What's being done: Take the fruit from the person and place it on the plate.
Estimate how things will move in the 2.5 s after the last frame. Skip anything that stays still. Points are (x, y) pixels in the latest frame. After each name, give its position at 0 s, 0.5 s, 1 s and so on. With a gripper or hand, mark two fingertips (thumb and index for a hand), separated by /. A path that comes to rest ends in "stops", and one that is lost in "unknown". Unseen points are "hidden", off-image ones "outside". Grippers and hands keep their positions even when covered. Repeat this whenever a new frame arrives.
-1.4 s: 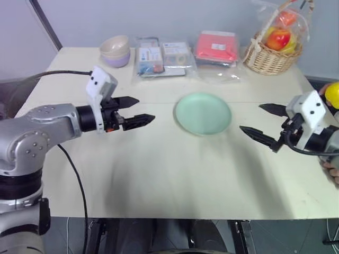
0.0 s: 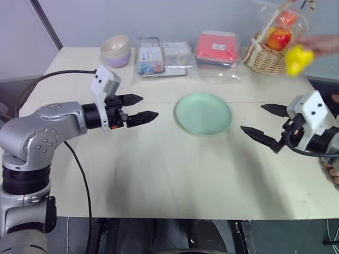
yellow fruit: (298, 59) (263, 32) (244, 29) (230, 26) (226, 34) (213, 69)
right gripper: (260, 106)/(240, 127) (253, 88)/(232, 102) (244, 64)/(220, 71) (235, 42)/(210, 42) (233, 43)/(209, 51) (220, 71)/(203, 84)
human hand on the left: (304, 48)/(292, 43) (265, 20)/(250, 20) (244, 19)/(229, 20) (227, 19)/(211, 20) (278, 63)/(261, 54) (313, 113)/(290, 98)

